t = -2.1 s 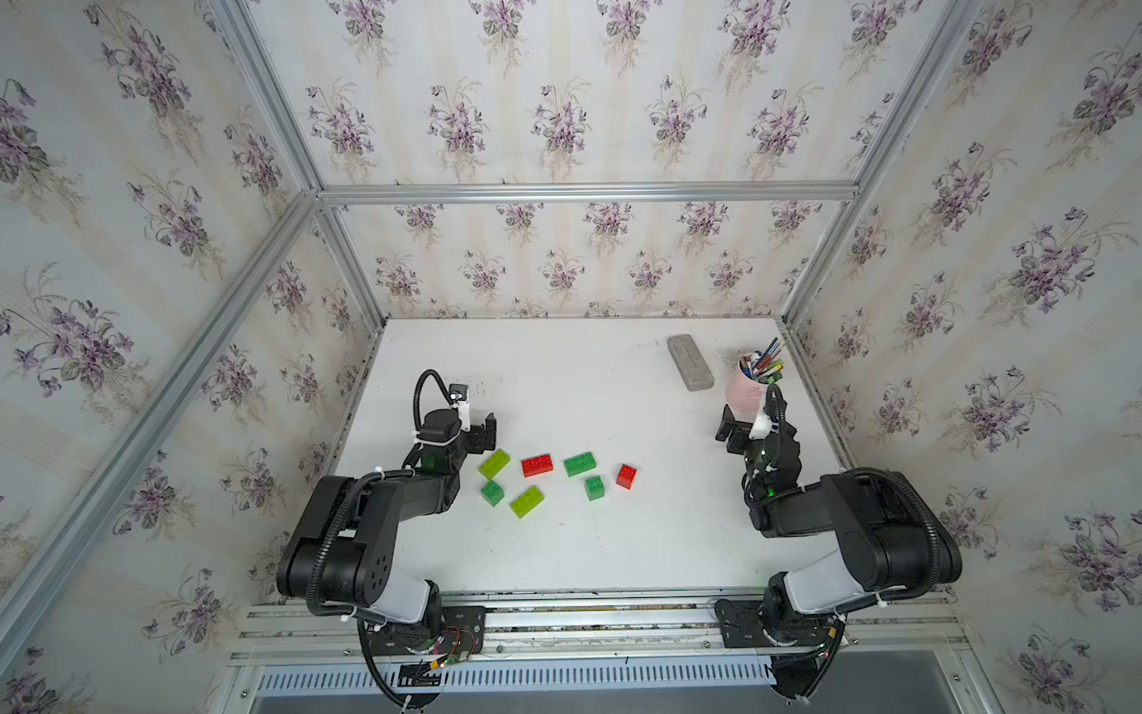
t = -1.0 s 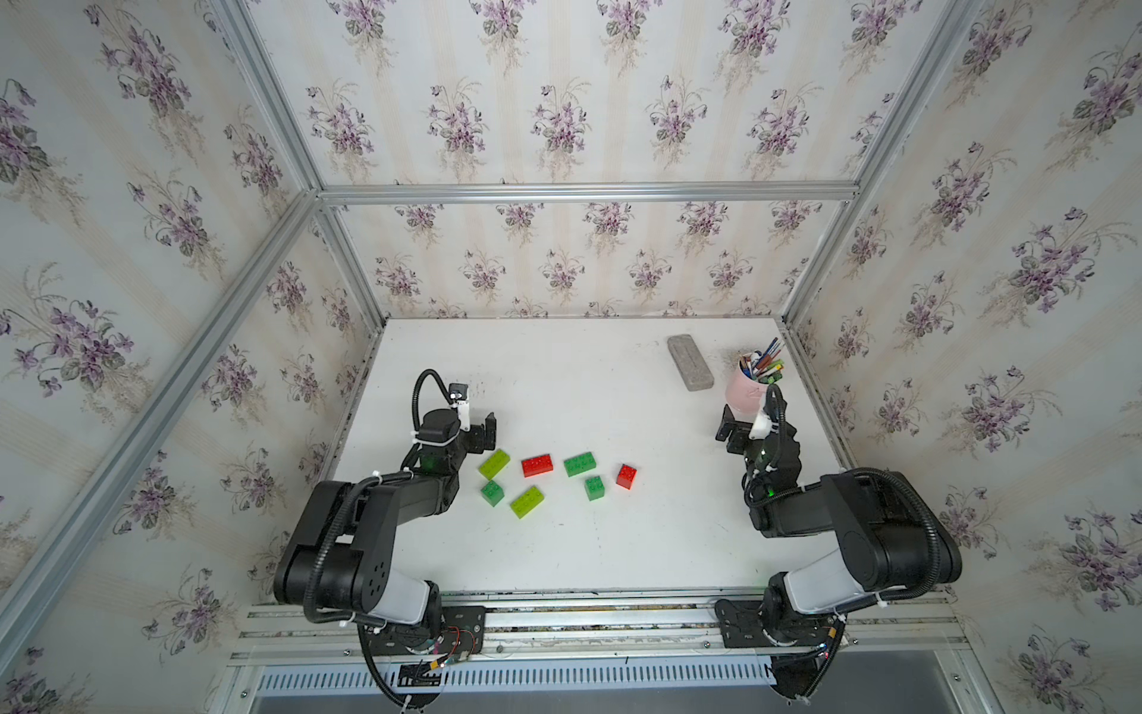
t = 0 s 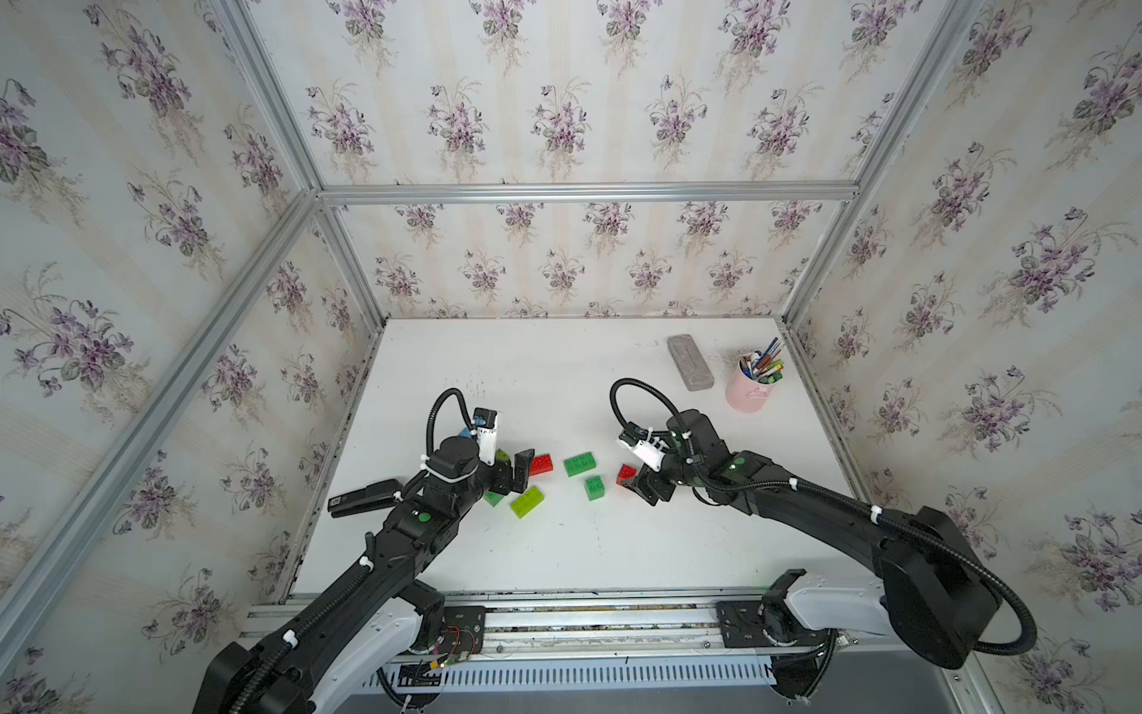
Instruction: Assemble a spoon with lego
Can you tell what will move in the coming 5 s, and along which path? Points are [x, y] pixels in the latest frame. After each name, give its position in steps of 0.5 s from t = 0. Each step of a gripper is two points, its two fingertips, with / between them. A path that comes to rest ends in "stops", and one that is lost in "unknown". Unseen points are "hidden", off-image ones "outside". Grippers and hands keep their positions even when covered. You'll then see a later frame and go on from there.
small red brick: [626, 477] [626, 475] [625, 470] [593, 424] [584, 428] stops
small green brick: [594, 487] [594, 487] [594, 487] [594, 487] [594, 487] [594, 487] [594, 487] [594, 487] [594, 487] [593, 472] [589, 441]
robot's left gripper: [490, 442]/[532, 452] [492, 447]/[534, 457] [491, 448]/[534, 458] [496, 448]/[538, 459] [496, 451]/[538, 462] [495, 454]/[537, 464] [492, 456]/[534, 465] [492, 459]/[534, 467] [492, 459]/[534, 467] [490, 461]/[532, 470] [503, 466]/[543, 477]
robot's right gripper: [623, 483]/[640, 450] [618, 485]/[630, 463] [625, 478]/[630, 465] [594, 429]/[596, 416] [586, 433]/[585, 421] [585, 443]/[584, 422] [594, 440]/[594, 411] [603, 499]/[601, 469] [595, 496]/[593, 471] [592, 491]/[591, 477] [587, 439]/[588, 425]

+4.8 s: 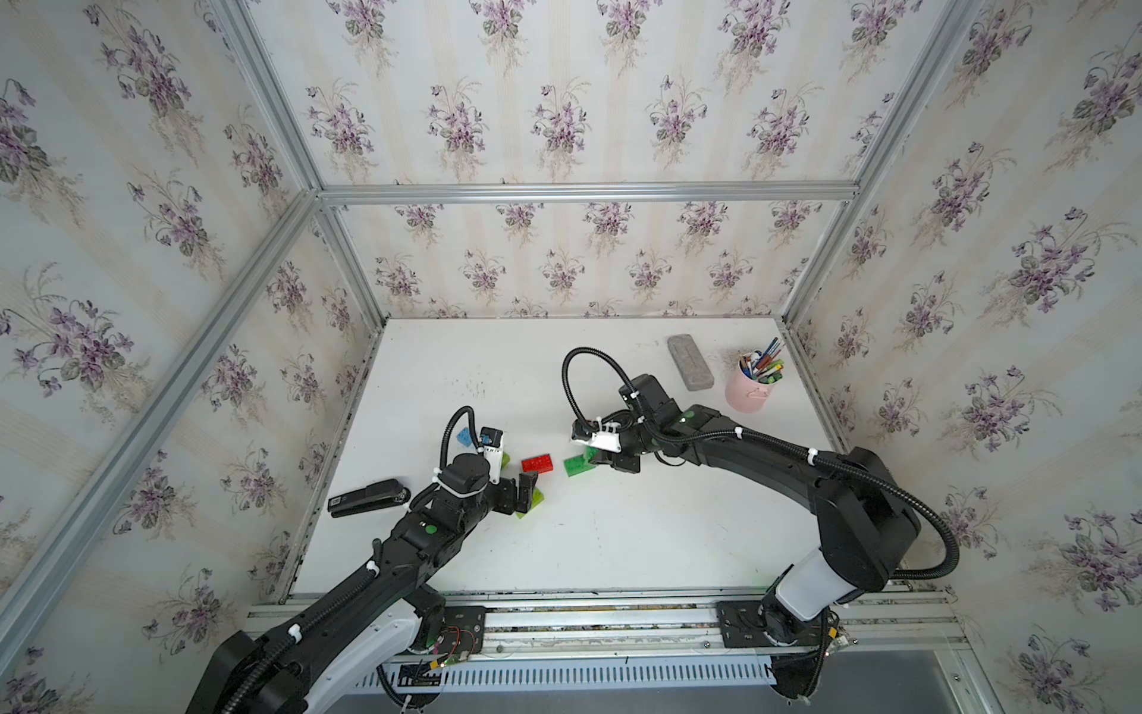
small green brick: [592, 453] [583, 418] [583, 419] [583, 421] [578, 416] [580, 419] [580, 419] [580, 419] hidden [580, 419] hidden
robot's left gripper: [495, 465]/[536, 474] [510, 464]/[549, 478] [509, 464]/[549, 478] [509, 464]/[548, 478] [508, 464]/[548, 478] [508, 464]/[547, 477] [488, 439]/[530, 444] [492, 449]/[532, 451] [491, 452]/[531, 455] [490, 455]/[530, 458] [506, 460]/[546, 475]
robot's right gripper: [591, 459]/[592, 445] [580, 424]/[582, 411] [582, 424]/[583, 412] [581, 426]/[583, 414] [578, 423]/[580, 412] [576, 413]/[582, 387] [587, 453]/[614, 424] [562, 466]/[594, 452] [568, 471]/[596, 459] [571, 471]/[593, 460] [568, 433]/[595, 431]

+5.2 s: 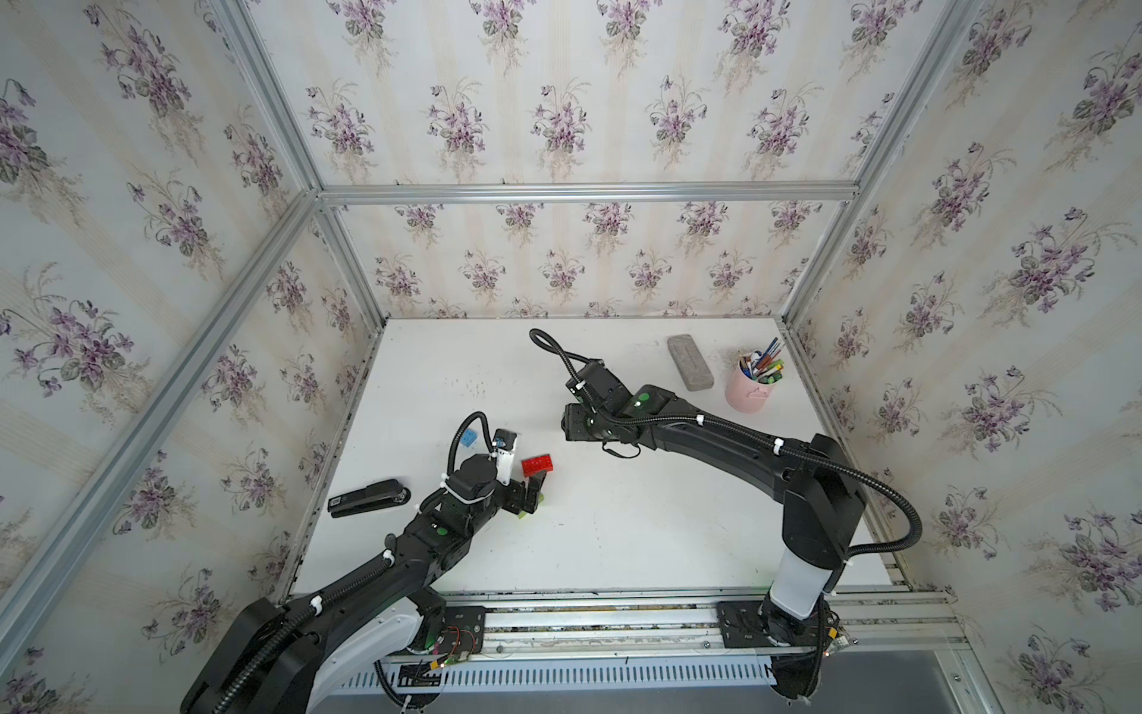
robot's left gripper: [504, 457]/[544, 473] [506, 455]/[546, 473] [503, 455]/[544, 472] [502, 455]/[543, 471] [501, 455]/[543, 471] [501, 455]/[542, 471] [501, 455]/[542, 471] [500, 455]/[541, 471] [497, 447]/[540, 462] [497, 425]/[540, 446] [517, 463]/[545, 484]
robot's right gripper: [567, 423]/[594, 423] [571, 409]/[598, 411] [567, 404]/[593, 407] [571, 406]/[598, 410] [570, 412]/[596, 415] [568, 411]/[594, 415] [566, 411]/[592, 413] [558, 411]/[596, 413] [564, 409]/[604, 410] [599, 427]/[634, 410] [637, 398]/[670, 376]

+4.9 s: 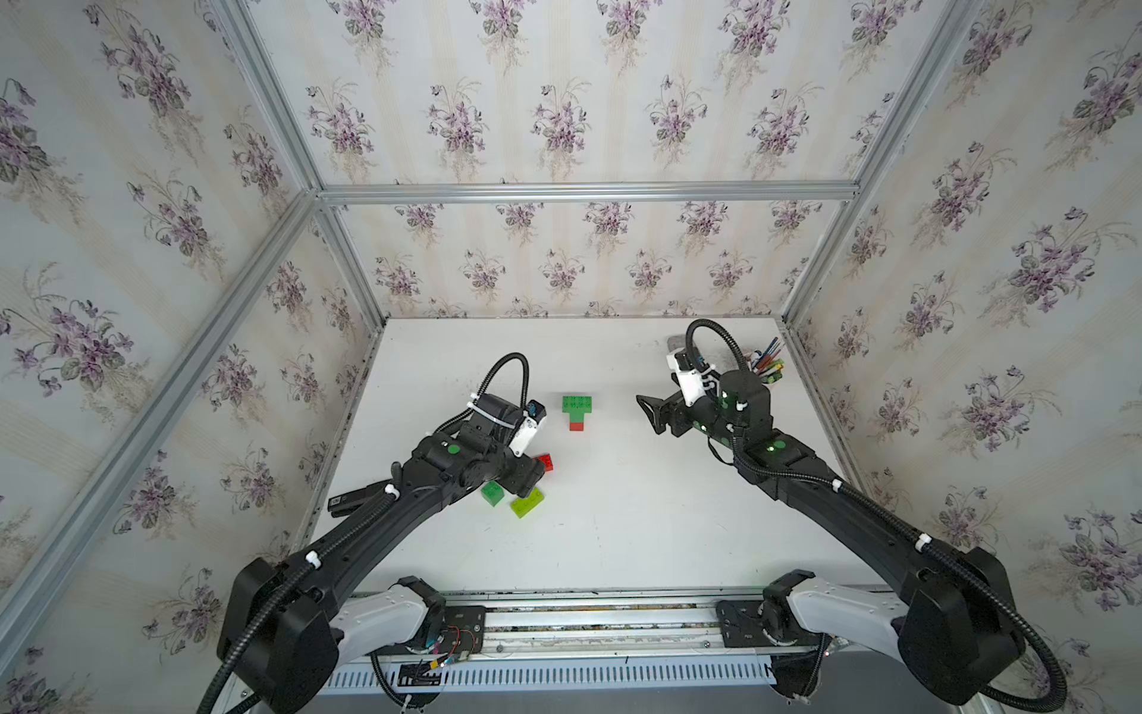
long lime brick: [526, 502] [526, 502] [528, 505] [547, 508] [598, 500] [603, 502] [603, 502] [603, 502] [603, 503] [601, 494] [599, 449]
robot's left gripper: [513, 453]/[542, 474] [517, 484]/[541, 503] [526, 494]/[540, 507] [544, 499]/[554, 509] [602, 493]/[610, 505] [603, 485]/[614, 503] [522, 438]/[541, 449] [486, 448]/[509, 453] [487, 452]/[509, 457] [487, 457]/[509, 463] [506, 457]/[526, 466]
robot's right gripper: [637, 398]/[671, 377] [633, 397]/[664, 374] [634, 398]/[665, 375] [644, 406]/[676, 380] [674, 398]/[710, 376] [673, 408]/[706, 382] [626, 467]/[635, 425] [603, 517]/[595, 480] [603, 513]/[598, 489] [600, 504]/[597, 490] [601, 450]/[601, 436]

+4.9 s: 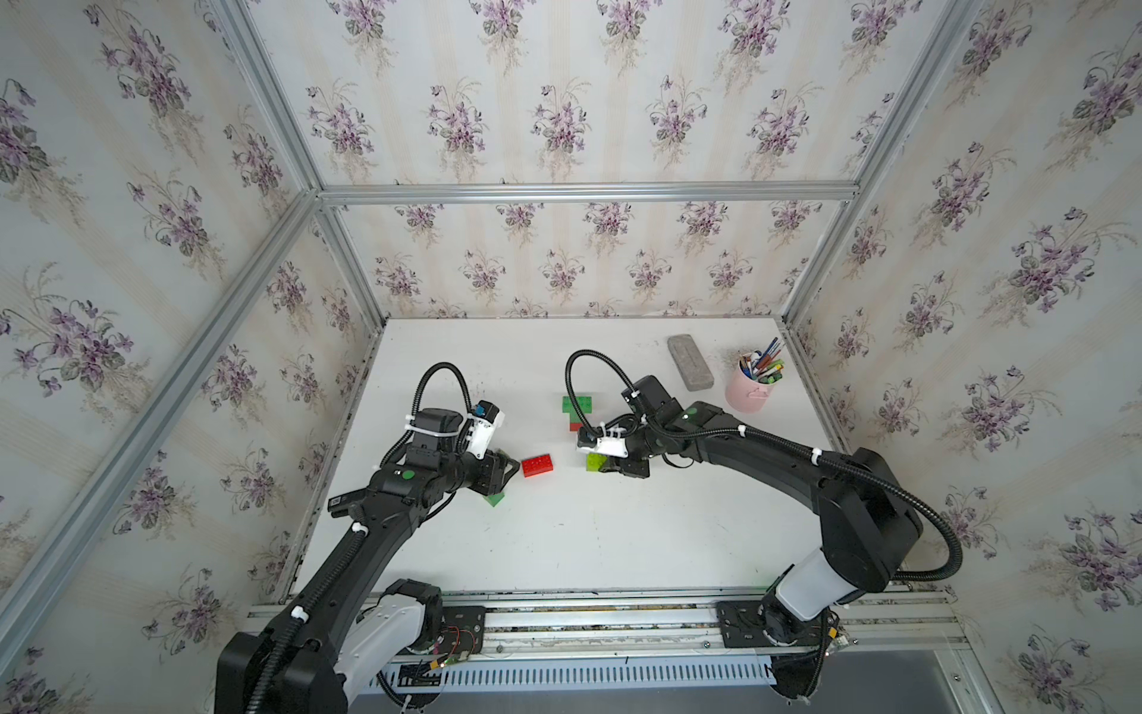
long lime brick: [601, 462] [589, 398] [580, 382] [588, 392] [589, 393] [587, 397] stops
robot's left gripper: [499, 459]/[519, 466] [517, 444]/[537, 453] stops
robot's right gripper: [601, 468]/[601, 454] [587, 403]/[588, 390] [578, 388]/[578, 376] [586, 398]/[587, 386] [586, 398]/[586, 386] [586, 403]/[586, 391] [585, 403]/[585, 391] stops

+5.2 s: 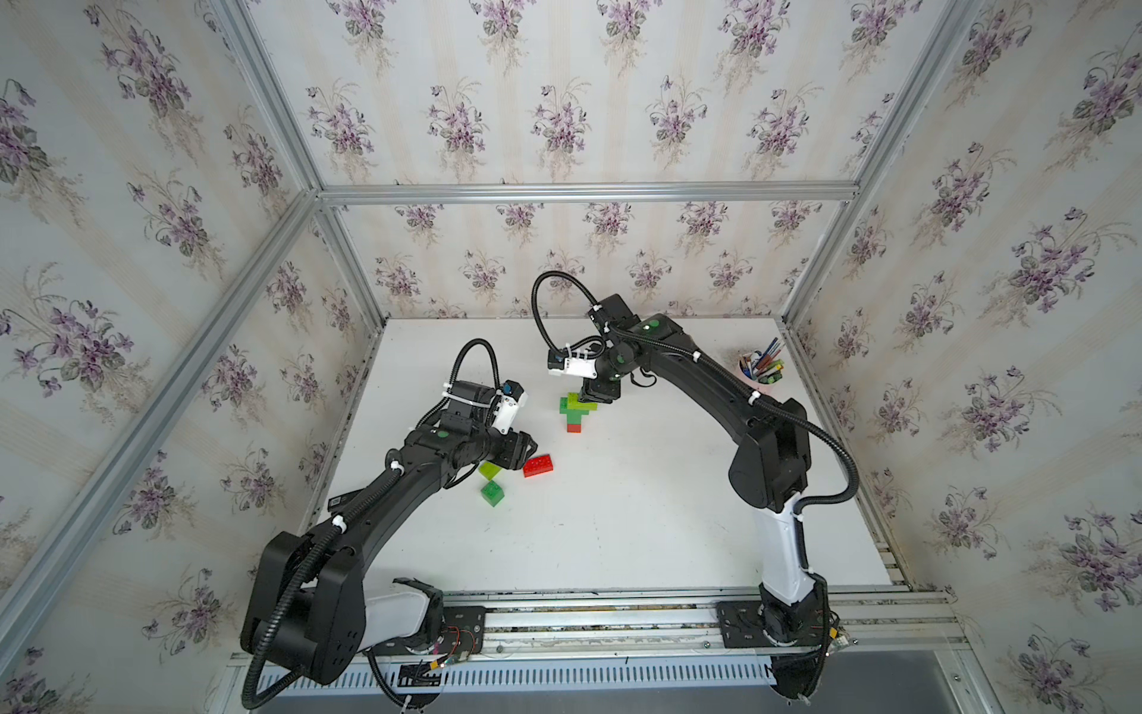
long red brick: [537, 464] [537, 464] [537, 464] [541, 469] [560, 482] [585, 493] stops
robot's left gripper: [513, 439]/[536, 448] [515, 456]/[535, 475] [524, 458]/[538, 479] [530, 461]/[541, 479] [543, 476]/[549, 489] [581, 492]/[585, 506] [583, 487]/[588, 506] [547, 457]/[558, 476] [486, 447]/[506, 461] stops
robot's right gripper: [581, 400]/[583, 375] [627, 405]/[633, 378] [666, 412]/[677, 386] [669, 412]/[681, 386] [670, 420]/[681, 395] [669, 440]/[678, 414] [668, 442]/[677, 416] [639, 472]/[642, 444] [595, 510]/[591, 484] [588, 509]/[585, 484] [584, 503]/[582, 486]

